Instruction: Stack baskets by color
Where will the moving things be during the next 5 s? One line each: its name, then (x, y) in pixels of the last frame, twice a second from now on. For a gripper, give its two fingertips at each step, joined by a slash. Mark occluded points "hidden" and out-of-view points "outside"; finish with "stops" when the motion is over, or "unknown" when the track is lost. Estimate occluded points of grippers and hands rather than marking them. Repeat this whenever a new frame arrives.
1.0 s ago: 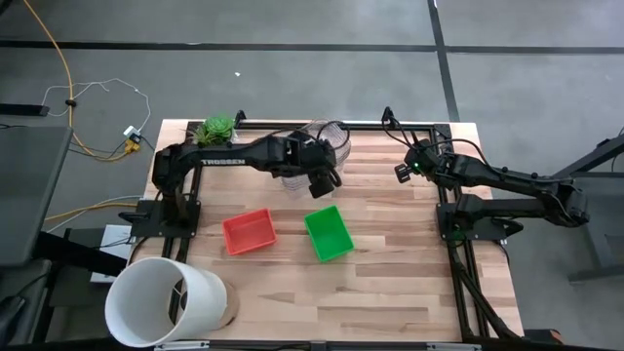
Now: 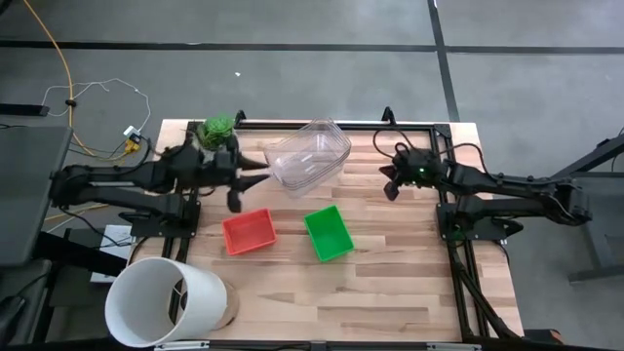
robot's left gripper: (271, 165)/(271, 173) (255, 190)/(255, 190) (246, 200)/(246, 200) stops
robot's right gripper: (379, 170)/(379, 170) (370, 173)/(370, 173) (370, 174)/(370, 174) (370, 177)/(370, 177) (369, 180)/(369, 180) (371, 182)/(371, 182) (381, 190)/(381, 190) (383, 190)/(383, 190) (382, 189)/(382, 189) (386, 193)/(386, 193) (391, 196)/(391, 196)

